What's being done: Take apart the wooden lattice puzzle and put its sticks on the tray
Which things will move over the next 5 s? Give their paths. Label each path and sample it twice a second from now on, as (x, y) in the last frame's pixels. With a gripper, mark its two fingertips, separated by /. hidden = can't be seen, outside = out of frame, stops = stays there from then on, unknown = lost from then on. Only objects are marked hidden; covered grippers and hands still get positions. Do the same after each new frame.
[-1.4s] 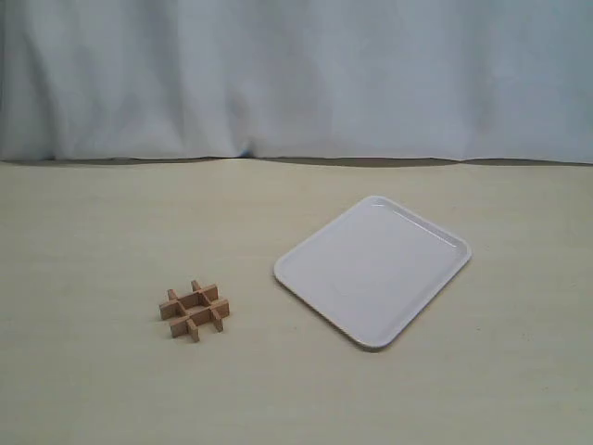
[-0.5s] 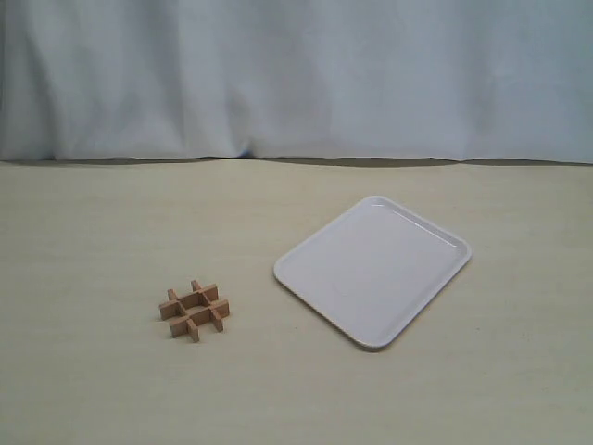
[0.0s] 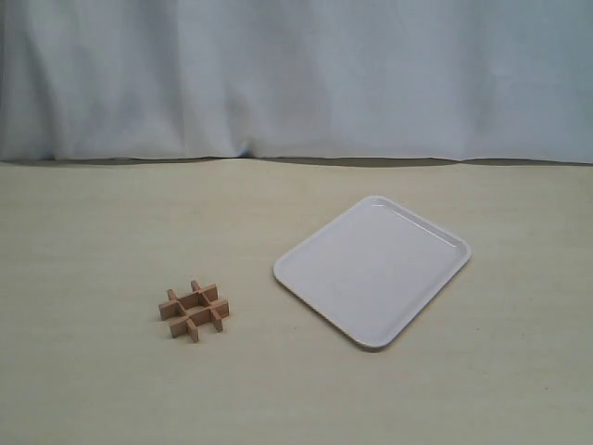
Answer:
notched wooden stick: (199, 318) (199, 318) (199, 318) (199, 318) (199, 318) (199, 318) (199, 318) (194, 306) (192, 290) (294, 227) (359, 253)
black robot gripper: outside outside (167, 286)/(172, 294) (169, 294)/(178, 306) (172, 308)/(187, 326) (183, 316)/(196, 337) (184, 316)/(191, 327) (180, 305)/(186, 315) (176, 292)/(182, 301) (278, 234)/(286, 241) (348, 257)/(357, 263)

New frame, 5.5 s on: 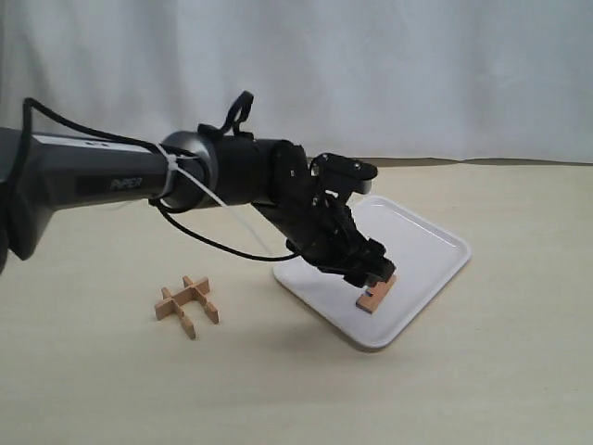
notched wooden stick: (183, 299) (183, 299) (183, 299) (183, 299) (183, 299) (183, 299) (183, 299) (183, 299) (176, 292) (242, 228) (313, 229)
black robot gripper: (351, 267)/(372, 282) (204, 243)/(223, 266) (152, 289)/(169, 314) (160, 303)/(175, 328) (165, 300)/(182, 325) (162, 299)/(174, 319) (164, 301)/(174, 316) (167, 303)/(173, 313) (162, 294)/(168, 305) (230, 234)/(238, 241) (303, 236)/(312, 242)

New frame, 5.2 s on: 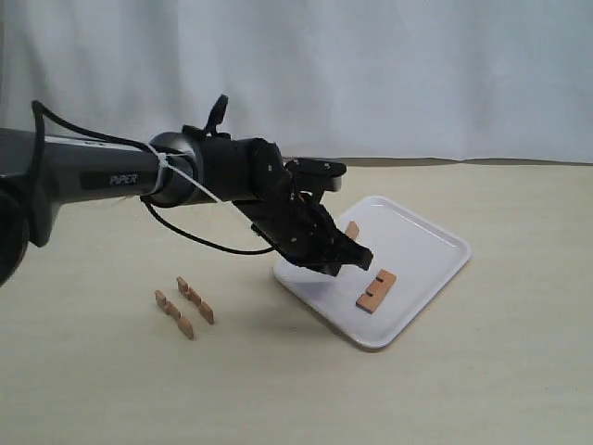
notched wooden stick: (342, 248) (335, 275) stops
notched wooden stick: (174, 314) (174, 314) (174, 314) (174, 314) (174, 314) (174, 314) (174, 314) (174, 314) (170, 314) (166, 295) (246, 243)
black robot gripper: (332, 255)/(341, 261) (323, 241)/(347, 248) (266, 257)/(290, 264) (208, 273)/(233, 280) (150, 288)/(176, 296) (164, 287)/(191, 290) (162, 303)/(191, 305) (164, 303)/(193, 306) (164, 313)/(187, 315) (163, 289)/(173, 291) (243, 237)/(252, 239)

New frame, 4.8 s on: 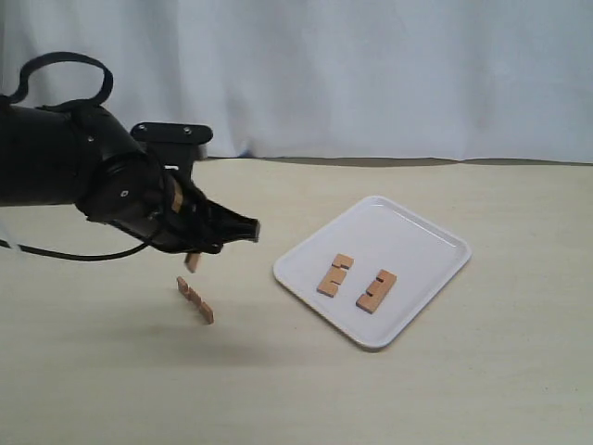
notched wooden stick: (198, 244) (318, 242) (344, 255) (356, 270) (362, 279) stops
notched wooden stick: (196, 300) (196, 300) (196, 300) (196, 300) (196, 300) (196, 300) (196, 300) (205, 288) (227, 256) (267, 224) (325, 238)
black robot gripper: (195, 237)/(205, 239) (315, 236)/(324, 238) (292, 224)/(316, 235) (247, 212)/(288, 233) (197, 235)/(247, 262) (164, 282)/(213, 300) (165, 288)/(216, 292) (178, 281)/(221, 284) (213, 250)/(238, 253) (262, 220)/(273, 222) (300, 220)/(318, 224)

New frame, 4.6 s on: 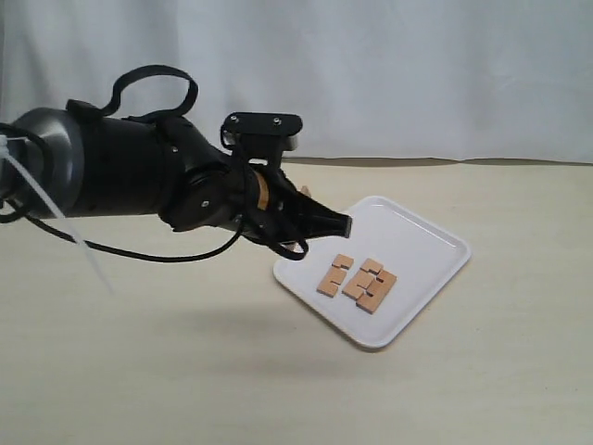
notched wooden stick: (296, 218) (332, 244) (368, 269) (404, 295) stops
black robot gripper: (292, 214)/(302, 216) (301, 221)/(322, 227) (311, 228)/(342, 237) (321, 235)/(361, 248) (169, 257)/(191, 263) outside outside outside outside outside outside

